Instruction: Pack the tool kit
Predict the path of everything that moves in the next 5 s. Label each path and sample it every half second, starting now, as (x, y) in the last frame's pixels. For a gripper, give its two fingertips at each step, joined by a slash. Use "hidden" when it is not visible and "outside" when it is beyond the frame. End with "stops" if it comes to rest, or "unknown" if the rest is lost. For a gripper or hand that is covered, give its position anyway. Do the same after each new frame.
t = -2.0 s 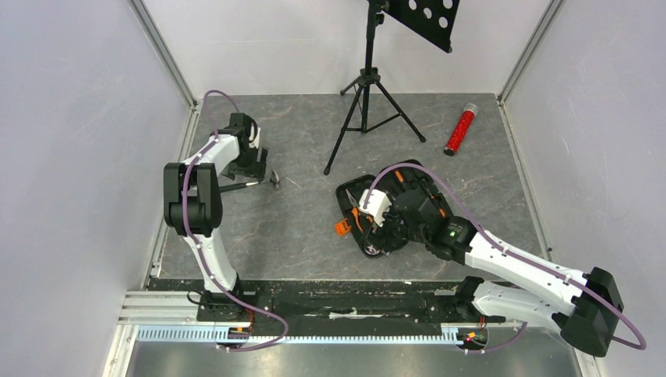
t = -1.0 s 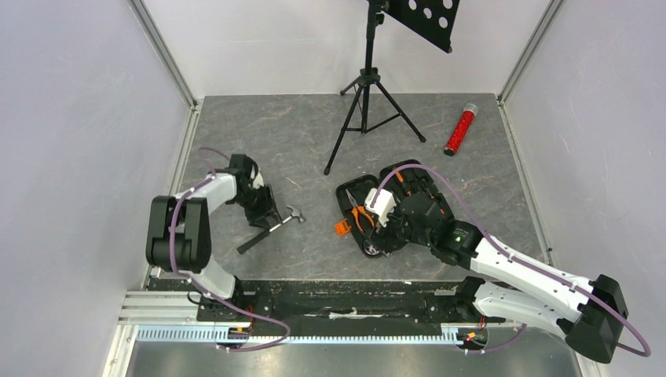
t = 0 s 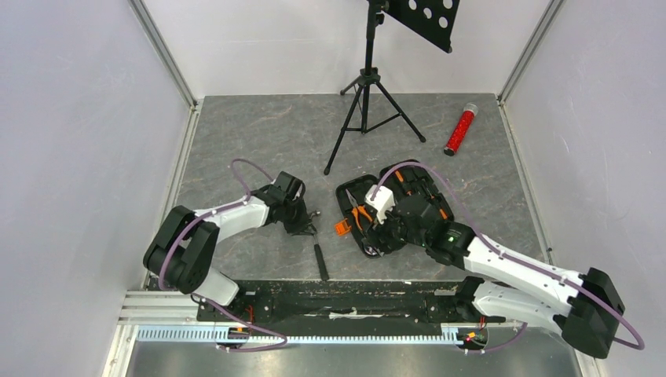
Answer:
claw hammer with black handle: (318, 245) (331, 241) (331, 241) (331, 241) (326, 241) (331, 217) (348, 206) (361, 207) (374, 208) stops
robot's left gripper: (314, 232)/(314, 232) (315, 229)/(326, 219) (247, 189)/(269, 177) (206, 190)/(233, 177) (201, 190)/(228, 177) (203, 190)/(230, 177) (205, 190)/(231, 178) (206, 190)/(232, 178) (206, 190)/(233, 178) (206, 190)/(233, 178) (235, 186)/(260, 179)
robot's right gripper: (362, 240)/(376, 220) (349, 251)/(361, 233) (327, 244)/(334, 236) (330, 250)/(336, 243) (328, 245)/(328, 245) (333, 222)/(333, 222) (380, 217)/(381, 216) (378, 217)/(379, 217) (378, 215)/(379, 215) (374, 215)/(380, 212) (367, 190)/(371, 188)

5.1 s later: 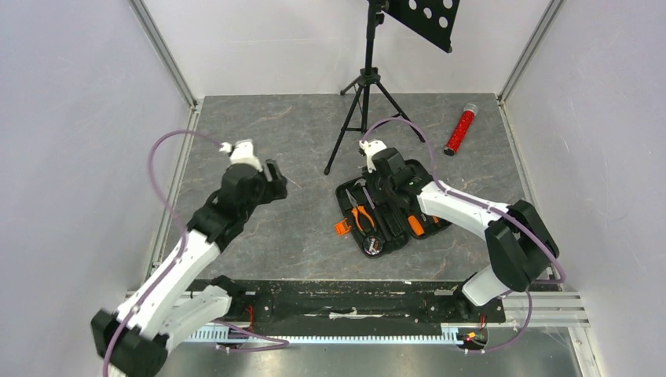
robot's left gripper: (261, 184)/(285, 179) (316, 191)/(337, 187) (326, 192)/(346, 189) (327, 195)/(348, 192) (328, 194)/(348, 191) (330, 194)/(350, 190) (333, 196)/(351, 192) (333, 195)/(352, 191) (334, 186)/(354, 182) (335, 191)/(354, 187) (338, 191)/(354, 188)
robot's right gripper: (370, 190)/(372, 189) (366, 189)/(367, 188) (365, 191)/(366, 191) (363, 183)/(363, 183) (363, 186)/(363, 186) (363, 187)/(363, 187) (363, 189)/(363, 189) (367, 190)/(368, 189) (373, 206)/(374, 206) stops

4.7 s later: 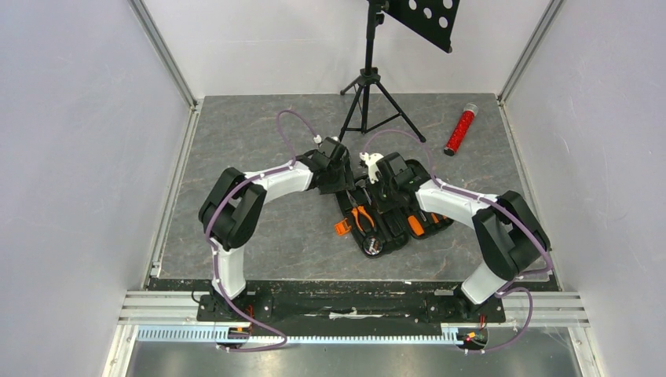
robot's left gripper: (336, 191)/(354, 187) (337, 191)/(355, 187) (340, 185)/(359, 184) (349, 182)/(362, 182) (340, 178)/(360, 178) (317, 180)/(340, 178) (299, 214)/(321, 210) (318, 221)/(334, 216) (333, 218)/(345, 214) (337, 215)/(347, 211) (339, 218)/(349, 213)
robot's right gripper: (372, 207)/(372, 207) (372, 206)/(372, 206) (372, 206)/(372, 206) (372, 206)/(372, 206) (373, 201)/(376, 199) (420, 186)/(438, 184) (423, 190)/(437, 190) (422, 184)/(430, 183) (419, 177)/(429, 176) (418, 183)/(428, 183) (416, 182)/(425, 180)

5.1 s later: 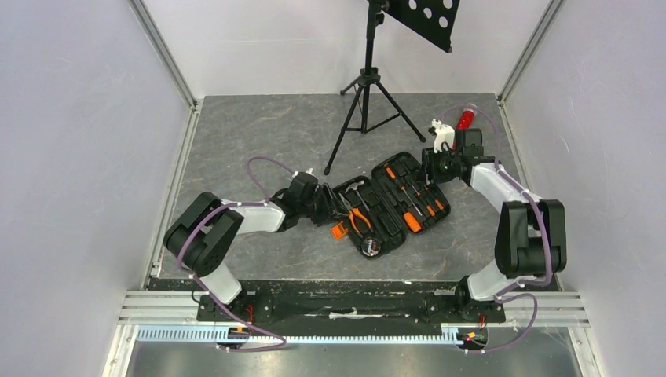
robot's left gripper: (340, 218)/(349, 213) (343, 219)/(352, 213) (344, 216)/(352, 210) (328, 212)/(338, 204) (331, 228)/(344, 220) (345, 224)/(358, 219) (355, 222)/(363, 218) (348, 224)/(357, 222) (345, 225)/(354, 226) (349, 229)/(350, 229) (352, 218)/(352, 218)
robot's right gripper: (416, 178)/(425, 176) (394, 168)/(404, 163) (367, 210)/(375, 204) (376, 207)/(386, 201) (374, 216)/(378, 213) (372, 215)/(375, 212) stops

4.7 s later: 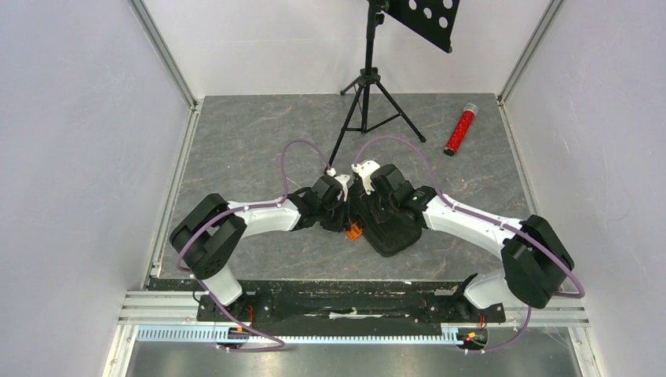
robot's left gripper: (349, 228)/(349, 228) (355, 213)/(355, 213) (334, 236)/(338, 235) (342, 235)/(354, 227) (348, 231)/(356, 222) (349, 229)/(354, 224) (355, 224)/(359, 220) (367, 210)/(369, 207) (329, 201)/(338, 194) (301, 215)/(311, 206) (309, 223)/(320, 215)
robot's right gripper: (370, 213)/(373, 211) (370, 213)/(373, 211) (370, 213)/(373, 211) (370, 213)/(373, 211) (371, 213)/(374, 210) (370, 213)/(373, 210) (372, 211)/(375, 209) (372, 211)/(375, 209) (368, 220)/(375, 210) (358, 243)/(357, 228) (368, 244)/(364, 231)

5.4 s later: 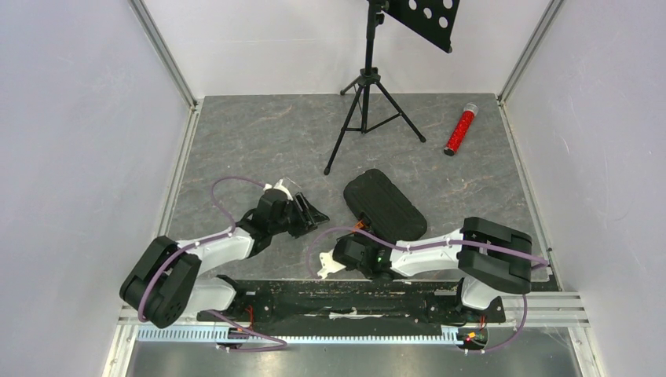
robot's left gripper: (317, 225)/(328, 218) (333, 229)/(343, 222) (334, 227)/(343, 219) (323, 227)/(333, 219) (325, 224)/(335, 217) (329, 226)/(338, 219) (343, 227)/(350, 220) (354, 229)/(358, 224) (360, 229)/(361, 227) stops
robot's right gripper: (366, 240)/(362, 228) (360, 232)/(361, 223) (360, 241)/(359, 231) (358, 240)/(356, 233) (362, 241)/(361, 235) (359, 236)/(359, 236) (358, 233)/(358, 233) (359, 233)/(359, 233) (360, 233)/(359, 231) (373, 202)/(379, 190) (384, 204)/(396, 194)

